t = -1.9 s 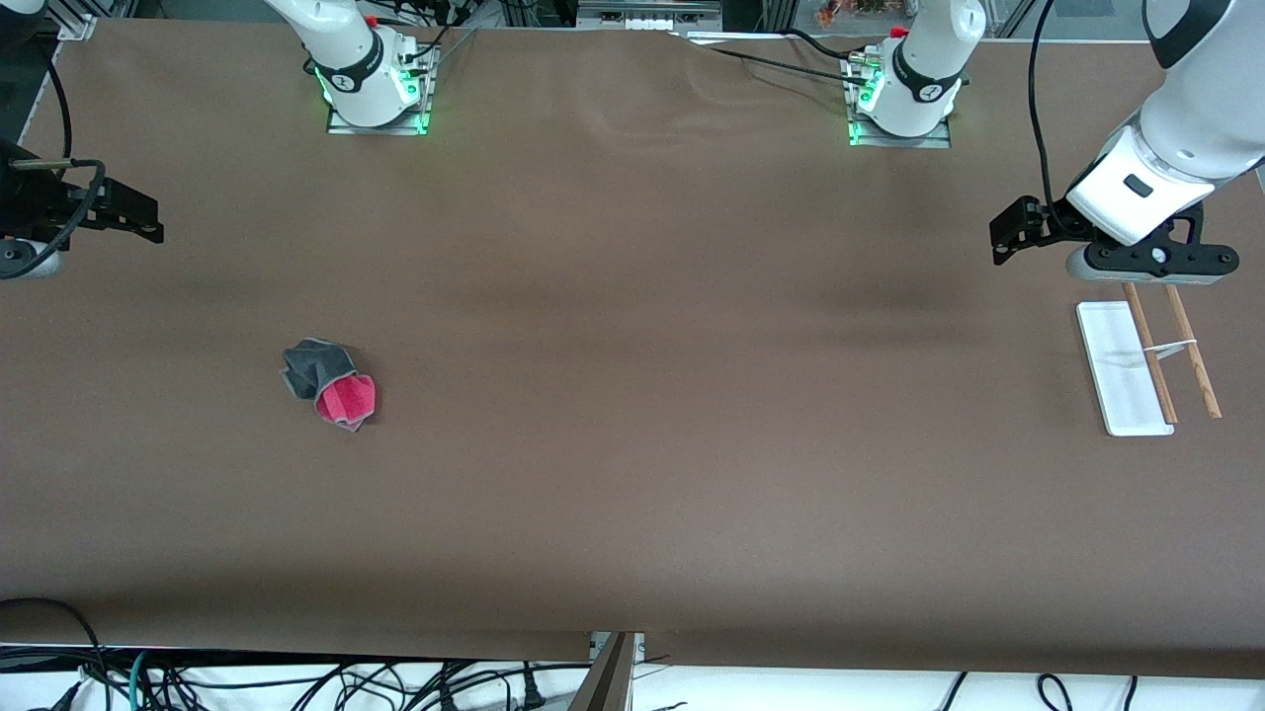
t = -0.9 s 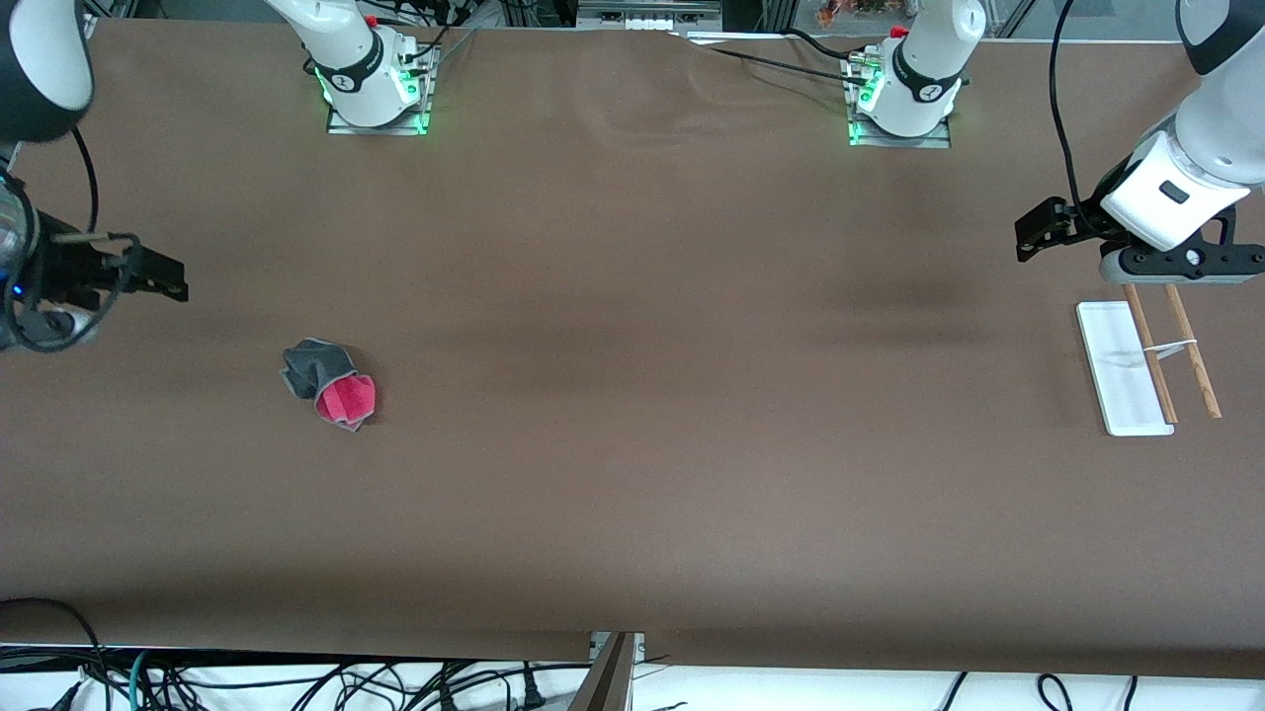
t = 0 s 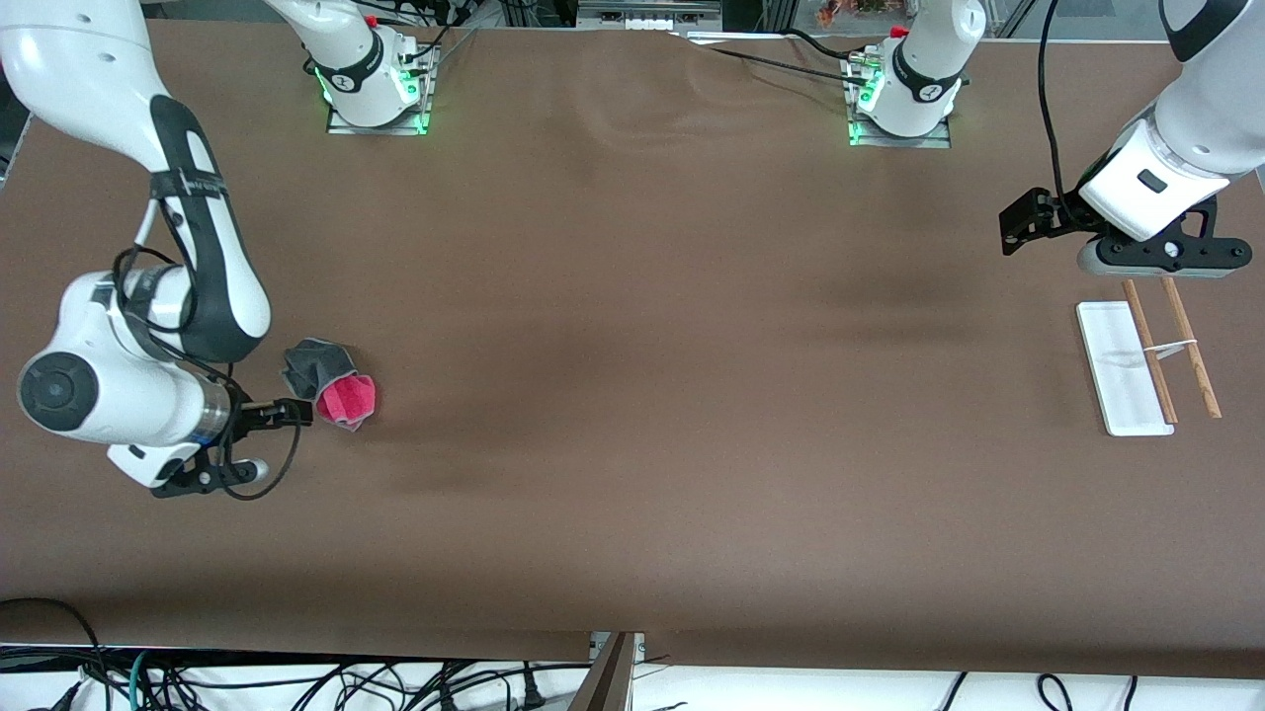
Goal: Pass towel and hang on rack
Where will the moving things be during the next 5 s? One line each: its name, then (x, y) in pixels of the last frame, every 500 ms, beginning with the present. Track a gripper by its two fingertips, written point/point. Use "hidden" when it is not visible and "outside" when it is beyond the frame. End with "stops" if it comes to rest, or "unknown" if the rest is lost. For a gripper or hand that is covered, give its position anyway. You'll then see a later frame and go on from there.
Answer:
gray and pink towel: (330, 383) (330, 383) (330, 383) (330, 383) (330, 385) (329, 394) (329, 402) (361, 404) (479, 387) (559, 363) (609, 345)
robot's left gripper: (1007, 247)/(1085, 250) (1012, 241)/(1092, 244) (1014, 238)/(1094, 241) (1011, 233)/(1091, 237) (1011, 232)/(1091, 236) (1013, 230)/(1093, 234) (1015, 229)/(1095, 232) (1015, 227)/(1095, 230) (1014, 226)/(1094, 229) (951, 231)/(1022, 240) (861, 236)/(910, 265)
robot's right gripper: (245, 429)/(304, 420) (274, 435)/(329, 425) (272, 439)/(326, 429) (279, 434)/(330, 421) (280, 415)/(329, 403) (300, 407)/(310, 404) (303, 410)/(304, 410) (325, 400)/(325, 400) (450, 363)/(451, 362) (557, 320)/(558, 319) (629, 299)/(629, 298)

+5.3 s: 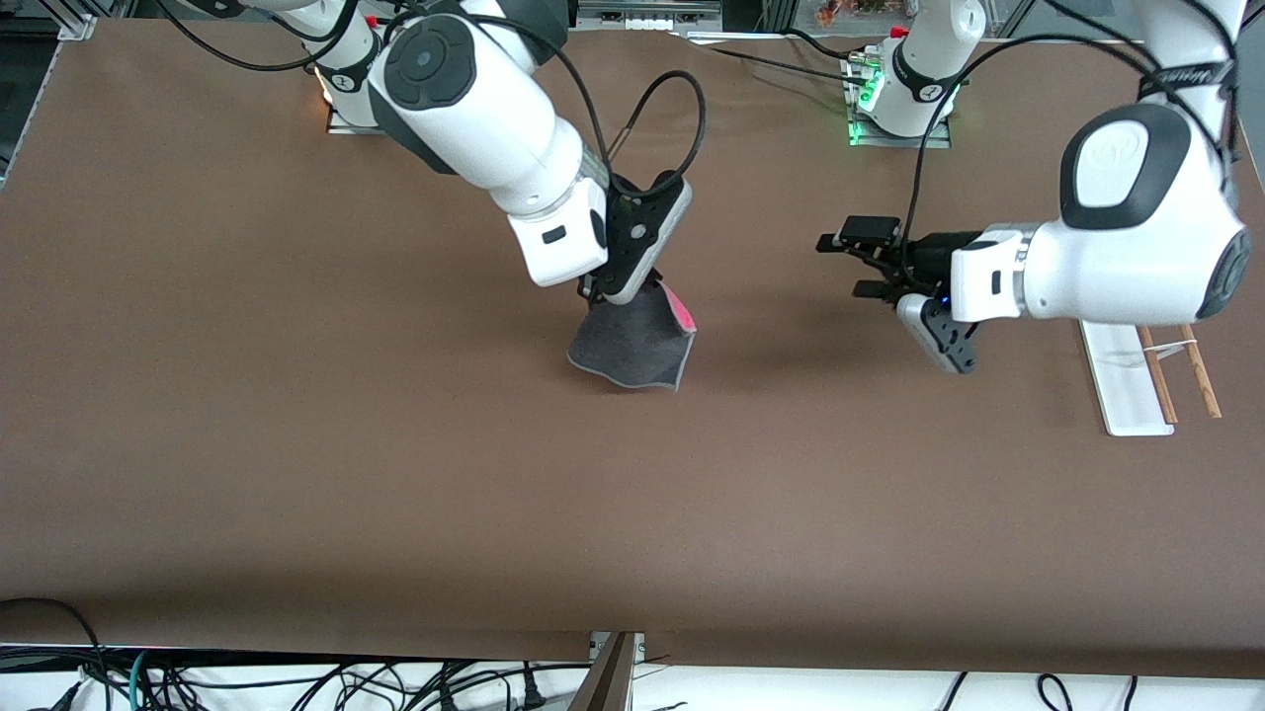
gray and pink towel: (636, 336) (652, 323) (668, 310) (681, 304) (699, 317) (701, 325) (792, 337) (957, 353) (1104, 359) (1179, 342) (1187, 352)
robot's left gripper: (821, 243)/(853, 285) (755, 252)/(764, 314) (731, 249)/(728, 318) (712, 269)/(708, 300) (710, 285)/(710, 286) (716, 289)/(716, 291) (799, 307)/(799, 309) (984, 331)/(984, 333) (1160, 325)/(1161, 326) outside outside
robot's right gripper: (652, 284)/(653, 283) (687, 266)/(688, 265) (699, 257)/(699, 256) (698, 257)/(699, 256) (695, 262)/(698, 256) (662, 291)/(689, 250) (510, 336)/(563, 279) (327, 377)/(399, 336) (103, 348)/(197, 330) (50, 289)/(143, 281) (51, 247)/(138, 245)

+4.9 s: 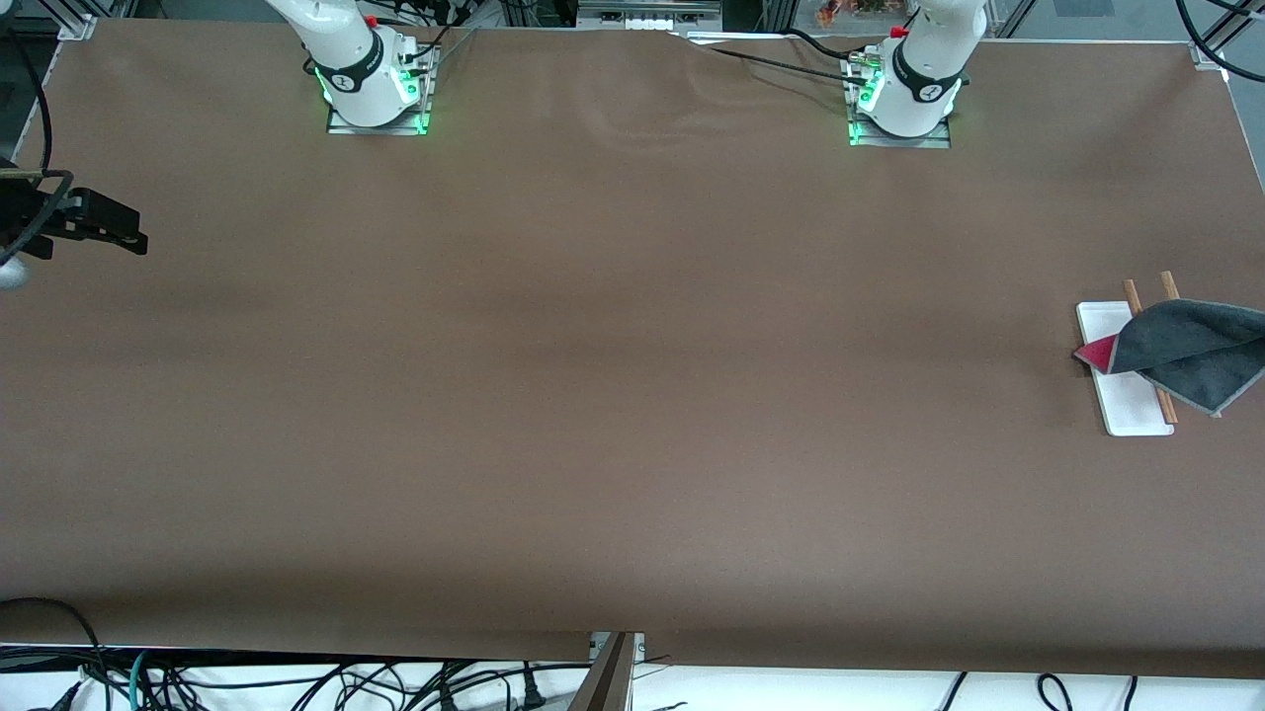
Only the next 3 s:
robot's left gripper: outside outside (1259, 334)/outside outside outside (1154, 307)/(1218, 347) (1061, 272)/(1142, 283)

